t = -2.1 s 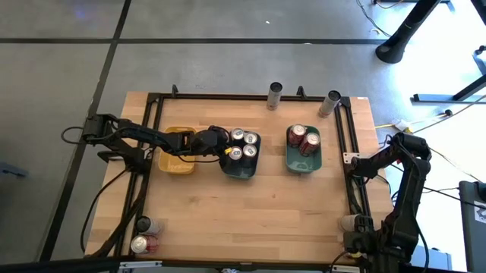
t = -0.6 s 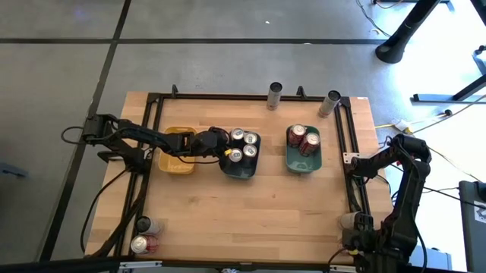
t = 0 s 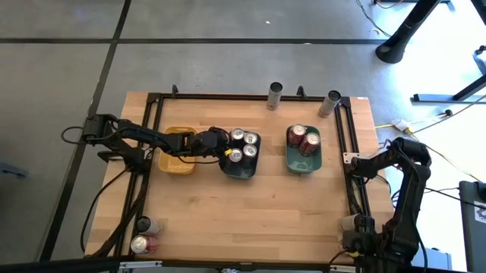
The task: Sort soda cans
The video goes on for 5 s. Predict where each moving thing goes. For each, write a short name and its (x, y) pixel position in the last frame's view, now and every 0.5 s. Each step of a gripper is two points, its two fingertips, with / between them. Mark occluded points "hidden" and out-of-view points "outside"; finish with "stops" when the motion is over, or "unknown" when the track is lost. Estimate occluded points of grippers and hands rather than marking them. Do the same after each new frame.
dark blue soda can: (235, 159) (235, 159) (235, 159) (235, 159) (235, 164) (240, 167) stops
robot's left gripper: (236, 147)/(236, 147) (236, 147)/(236, 147) (236, 147)/(236, 147) (236, 147)/(236, 147) (236, 151)/(236, 151) (237, 153)/(237, 153) (237, 153)/(237, 153) (237, 153)/(237, 153) (233, 151)/(236, 156) (231, 152)/(233, 159) (229, 152)/(231, 159)
robot's right gripper: (352, 254)/(353, 239) (334, 245)/(338, 230) (313, 228)/(317, 214) (306, 202)/(309, 187) (310, 160)/(317, 147) (312, 162)/(318, 151) (309, 166)/(315, 156) (308, 168)/(316, 154) (298, 161)/(306, 147) (255, 173)/(260, 155) (252, 170)/(254, 163)

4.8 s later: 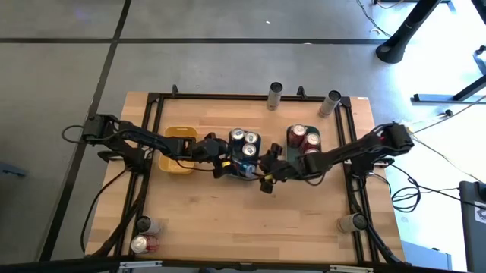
dark blue soda can: (242, 168) (242, 168) (242, 168) (239, 165) (237, 163) (234, 159) stops
robot's left gripper: (229, 152)/(231, 159) (228, 151)/(230, 158) (228, 151)/(230, 158) (228, 152)/(230, 159) (228, 153)/(230, 159) (227, 151)/(229, 158) (219, 146)/(221, 153) (216, 144)/(218, 151) (221, 131)/(223, 139) (221, 130)/(224, 138) (223, 146)/(224, 160)
robot's right gripper: (252, 173)/(256, 159) (251, 167)/(251, 167) (246, 170)/(246, 170) (239, 162)/(239, 162) (236, 161)/(236, 161) (235, 150)/(235, 150) (231, 151)/(231, 151) (249, 154)/(249, 154) (263, 170)/(263, 170) stops

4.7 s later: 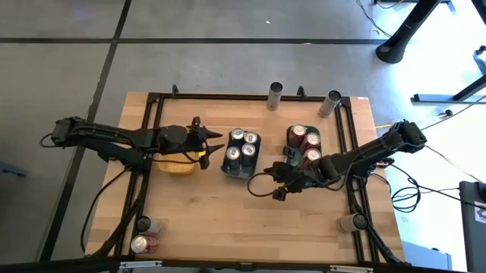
robot's left gripper: (222, 135)/(224, 143) (222, 154)/(222, 172) (223, 164)/(221, 183) (215, 187)/(214, 207) (179, 227)/(185, 243) (143, 243)/(157, 255) (134, 239)/(148, 252) (134, 239)/(148, 252) (137, 239)/(150, 253) (140, 239)/(150, 252) (146, 244)/(157, 256)

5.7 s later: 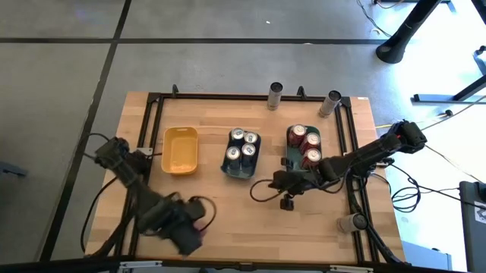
red soda can: (194, 230) hidden (251, 199) (251, 195) (253, 197) (255, 199) stops
robot's left gripper: (186, 216)/(193, 232) (220, 190)/(224, 205) (241, 184)/(244, 198) (251, 182)/(253, 197) (260, 185)/(262, 201) (258, 188)/(259, 205) (257, 186)/(260, 205) (257, 184)/(258, 205) (238, 179)/(241, 200) (236, 186)/(239, 206) (243, 191)/(245, 211)
robot's right gripper: (269, 187)/(269, 187) (268, 195)/(268, 195) (263, 197)/(263, 197) (262, 198)/(262, 198) (263, 196)/(263, 196) (263, 201)/(263, 201) (263, 205)/(264, 197) (270, 205)/(270, 193) (270, 203)/(269, 190) (266, 201)/(266, 180) (261, 198)/(262, 180)

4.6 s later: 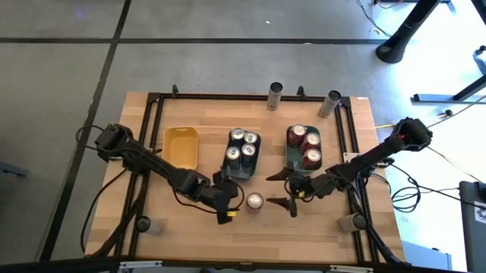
red soda can: (254, 202) (254, 202) (255, 202) (260, 197) (264, 193) (273, 183) (293, 156) (295, 153) (295, 153) (297, 152) hidden
robot's right gripper: (266, 200)/(266, 181) (258, 200)/(258, 182) (251, 208)/(251, 190) (252, 211)/(253, 194) (252, 209)/(253, 195) (266, 189)/(269, 174) (287, 156)/(295, 143) (287, 150)/(296, 140) (287, 150)/(297, 140) (289, 151)/(301, 138) (286, 145)/(297, 130)

